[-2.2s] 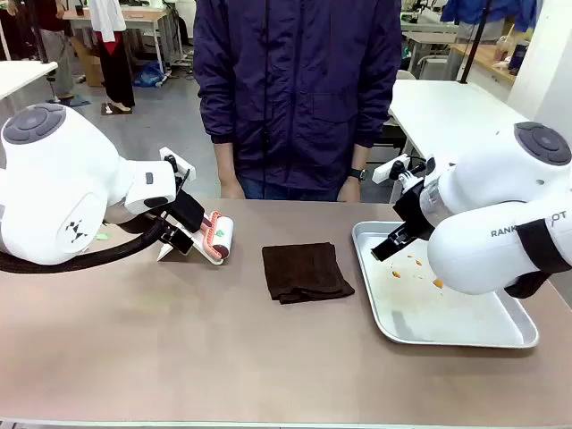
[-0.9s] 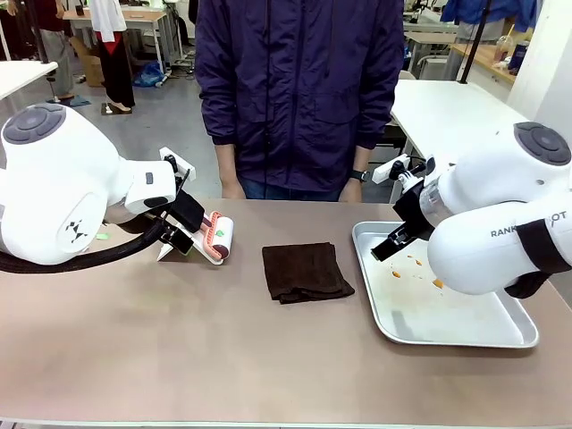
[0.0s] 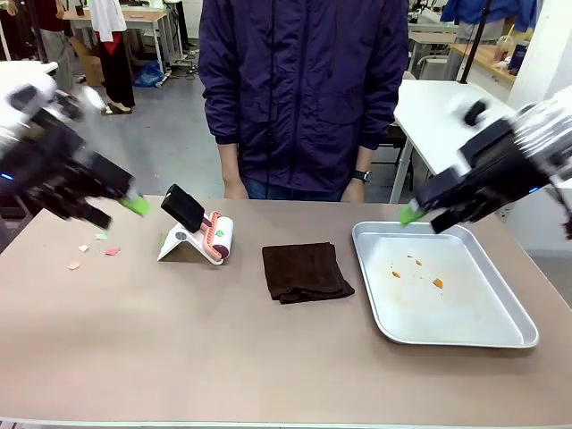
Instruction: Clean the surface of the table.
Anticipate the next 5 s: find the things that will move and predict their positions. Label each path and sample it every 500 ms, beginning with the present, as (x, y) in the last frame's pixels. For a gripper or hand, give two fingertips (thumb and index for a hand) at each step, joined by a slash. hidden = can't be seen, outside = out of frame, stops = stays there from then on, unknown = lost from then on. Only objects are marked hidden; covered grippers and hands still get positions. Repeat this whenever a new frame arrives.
robot's left gripper: (149, 220)/(116, 230) outside outside (5, 167)/(8, 209) outside (52, 163)/(40, 199) (128, 173)/(103, 201) (159, 183)/(129, 204) (162, 184)/(131, 205) (186, 188)/(155, 207) (193, 202)/(161, 219)
robot's right gripper: (430, 233)/(398, 225) (532, 185)/(523, 148) outside outside outside (540, 226)/(523, 197) (419, 242)/(390, 233) (378, 253)/(344, 249) (376, 254)/(341, 248) (361, 253)/(325, 250) (344, 256)/(308, 258)

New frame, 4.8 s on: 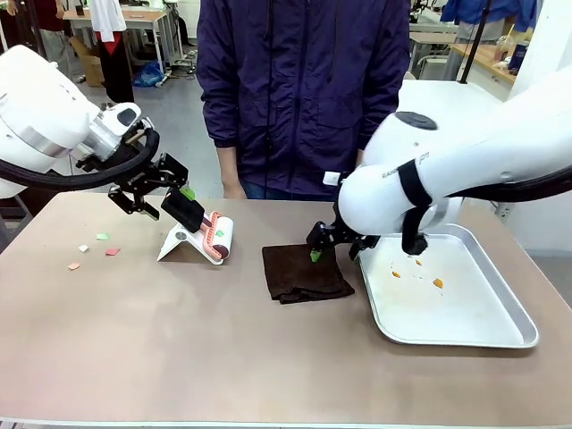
lint roller with black handle: (200, 223) (200, 223) (200, 223) (200, 223) (202, 223) (202, 222) (198, 213) (187, 192) (176, 171) (116, 186) (44, 210)
dark brown cloth: (305, 273) (305, 273) (305, 273) (305, 273) (306, 272) (306, 272) (314, 264) (333, 245) (353, 226) (417, 229) (493, 237)
robot's left gripper: (193, 199)/(161, 216) (196, 200)/(164, 217) (197, 199)/(165, 216) (190, 208)/(179, 213) (188, 209)/(184, 211) (192, 206)/(184, 210) (196, 195)/(188, 199) (199, 172)/(193, 178) (172, 159)/(169, 167) (69, 165)/(68, 174) outside
robot's right gripper: (350, 257)/(315, 257) (337, 259)/(302, 263) (339, 265)/(302, 267) (322, 268)/(315, 268) (322, 264)/(309, 264) (318, 264)/(313, 264) (317, 263)/(312, 262) (308, 229)/(304, 226) (345, 209)/(345, 204) (426, 204)/(428, 198) (518, 224)/(521, 217)

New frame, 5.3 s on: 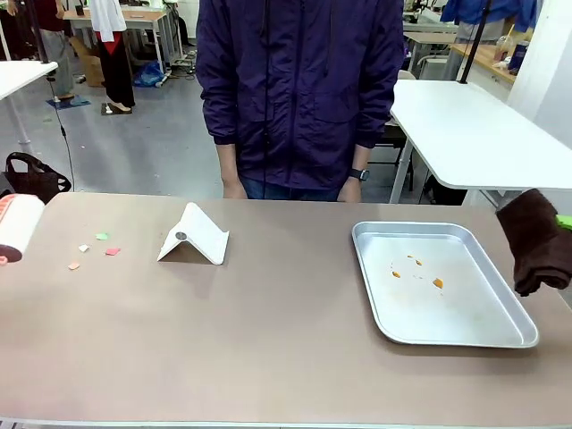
lint roller with black handle: (0, 225) (0, 238) (0, 235) (0, 235) (0, 235) (0, 235) (0, 235) (0, 237) (2, 240) (16, 248) (26, 251)
hand on the left: (247, 207)/(238, 218) (248, 207)/(239, 218) (248, 207)/(240, 218) (225, 183)/(212, 194) (201, 158)/(184, 170) (163, 177)/(129, 183) (163, 177)/(129, 183) (163, 177)/(129, 184) (163, 177)/(129, 184) (163, 179)/(129, 186) (161, 182)/(128, 188)

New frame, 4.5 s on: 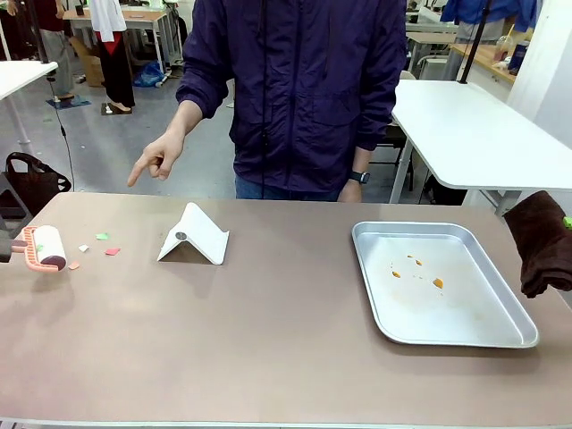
lint roller with black handle: (16, 248) (26, 251) (38, 251) (60, 245) (84, 238) (100, 233) (84, 219) (38, 209) (2, 255) stops
green paper scrap: (102, 236) (102, 236) (102, 236) (102, 236) hidden (123, 216) (106, 206) (62, 187) hidden hidden hidden
pink paper scrap: (113, 251) (113, 251) (113, 251) (113, 251) hidden (125, 233) (108, 221) hidden hidden hidden hidden
hand on the left: (163, 179)/(129, 186) (161, 182)/(128, 188) (186, 183)/(161, 189) (224, 193)/(214, 199) (222, 211)/(214, 222) (215, 223)/(207, 233) (218, 206)/(209, 216) (220, 204)/(211, 214) (239, 205)/(230, 215) (245, 205)/(236, 216) (250, 206)/(241, 216)
hand on the right: (337, 208)/(344, 220) (335, 209)/(342, 220) (331, 209)/(339, 220) (329, 208)/(336, 220) (335, 212)/(341, 223) (340, 220)/(346, 231) (334, 207)/(341, 219) (325, 206)/(333, 217) (342, 207)/(349, 219) (346, 208)/(353, 219) (349, 208)/(356, 220)
robot's left gripper: outside outside (10, 248)/(6, 257) (34, 242)/(30, 251) (63, 235)/(59, 243) (82, 229)/(78, 237) (64, 216)/(61, 224) outside outside stops

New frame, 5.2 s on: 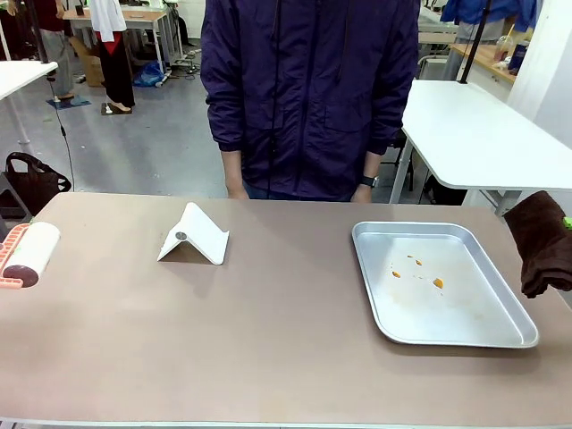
dark brown cloth: (544, 243) (540, 244) (493, 240) (475, 269) (465, 274) (443, 274) (421, 274) (399, 276) (396, 276) (407, 272) (426, 260)
robot's right gripper: (559, 232)/(564, 225) (549, 232)/(554, 226) (496, 228)/(493, 224) (474, 262)/(472, 260) (467, 264)/(463, 260) (437, 267)/(433, 264) (408, 266)/(405, 263) (383, 271)/(380, 268) (381, 272)/(378, 269) (401, 271)/(398, 268) (433, 266)/(430, 263)

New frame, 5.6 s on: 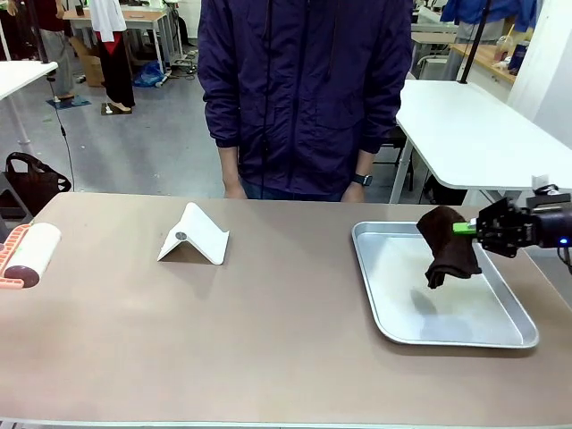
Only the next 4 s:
lint roller with black handle: (4, 253) (4, 253) (4, 253) (4, 253) (4, 253) (4, 253) (14, 236) (89, 188) (163, 189)
dark brown cloth: (449, 246) (481, 251) (513, 255) (525, 257) (525, 257) (525, 257) (495, 242) (406, 217) (345, 242)
green paper scrap: hidden hidden hidden hidden hidden hidden hidden (130, 170) (190, 179)
robot's left gripper: outside outside outside outside outside outside outside (68, 172)/(65, 183) (151, 170)/(144, 177)
robot's right gripper: (456, 233)/(455, 228) (500, 220)/(503, 214) (538, 243)/(541, 237) (534, 243)/(537, 237) (534, 243)/(537, 237) (534, 243)/(537, 237) (503, 230)/(505, 225) (400, 204)/(399, 198) (340, 225)/(338, 220)

